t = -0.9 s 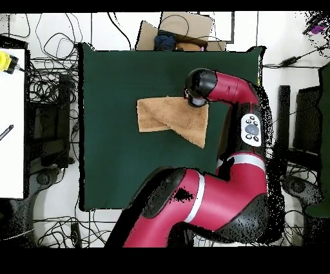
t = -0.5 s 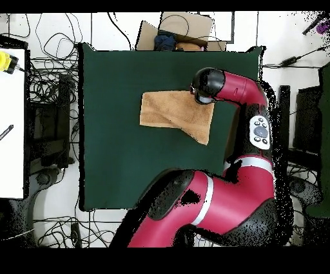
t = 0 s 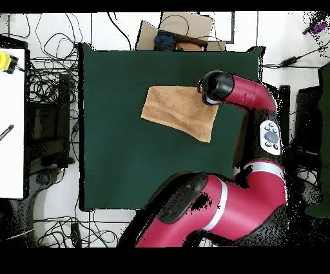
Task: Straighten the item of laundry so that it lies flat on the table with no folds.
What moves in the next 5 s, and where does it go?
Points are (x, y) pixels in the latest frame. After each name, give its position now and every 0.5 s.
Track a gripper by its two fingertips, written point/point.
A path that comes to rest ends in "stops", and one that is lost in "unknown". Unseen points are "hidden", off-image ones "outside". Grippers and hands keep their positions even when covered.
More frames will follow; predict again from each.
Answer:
tan towel: (182, 110) (181, 113) (181, 114) (188, 115) (209, 118) (220, 107) (222, 86) (218, 78) (210, 81) (204, 88) (198, 95)
gripper: (210, 88)/(210, 89) (211, 99)/(211, 99) (209, 108)/(210, 108) (209, 109)/(209, 109) (217, 116)/(217, 116) (230, 100)/(231, 100) (236, 76)/(237, 76) (232, 71)/(233, 71) (219, 88)/(220, 88) (207, 101)/(207, 101) (198, 109)/(198, 109)

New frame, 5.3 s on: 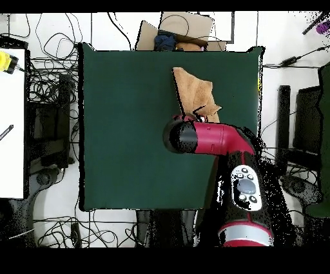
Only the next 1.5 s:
tan towel: (194, 100) (187, 108) stops
gripper: (193, 118)/(194, 118) (189, 125)/(189, 125) (192, 124)/(193, 124) (194, 125)/(195, 125)

